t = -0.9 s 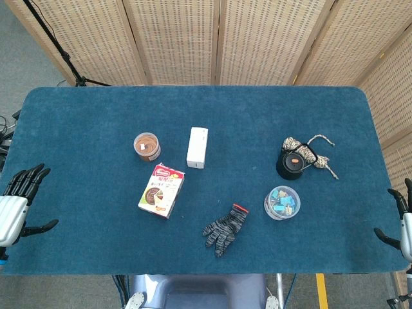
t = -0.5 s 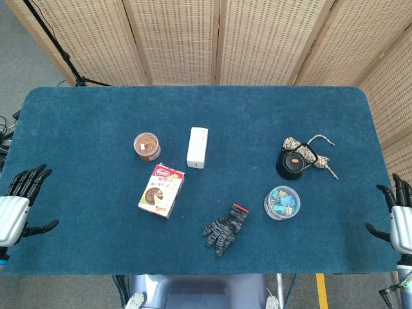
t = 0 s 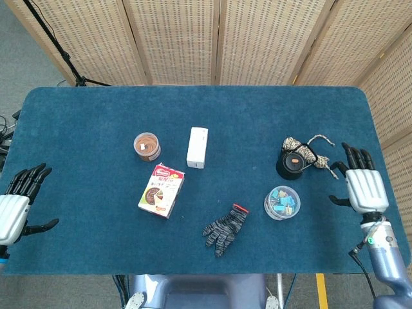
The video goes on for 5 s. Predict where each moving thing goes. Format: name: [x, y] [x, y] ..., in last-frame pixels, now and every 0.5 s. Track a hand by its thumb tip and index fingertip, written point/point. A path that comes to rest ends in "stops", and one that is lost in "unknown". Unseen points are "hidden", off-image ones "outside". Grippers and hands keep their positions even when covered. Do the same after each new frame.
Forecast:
black teapot lid with orange knob: [294, 162] [294, 162] [294, 162] [294, 162] [294, 162] [294, 162] [294, 162] [294, 162] [294, 162] [294, 157] [319, 170]
right robot hand: [330, 196]/[330, 167] [301, 169]/[301, 152] [291, 165]/[289, 150] [290, 164]/[288, 149] [291, 164]/[289, 149] [293, 165]/[292, 150] [294, 165]/[294, 152] [294, 165]/[294, 154] [293, 164]/[293, 153] [293, 160]/[292, 150] [318, 174]/[318, 162]

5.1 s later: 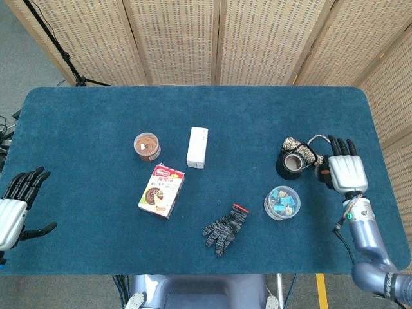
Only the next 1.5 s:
black teapot lid with orange knob: [324, 173] [339, 192] [326, 201] [320, 209]
right robot hand: [323, 177]/[324, 164] [339, 196]/[339, 185] [326, 205]/[326, 194] [323, 214]/[321, 192]

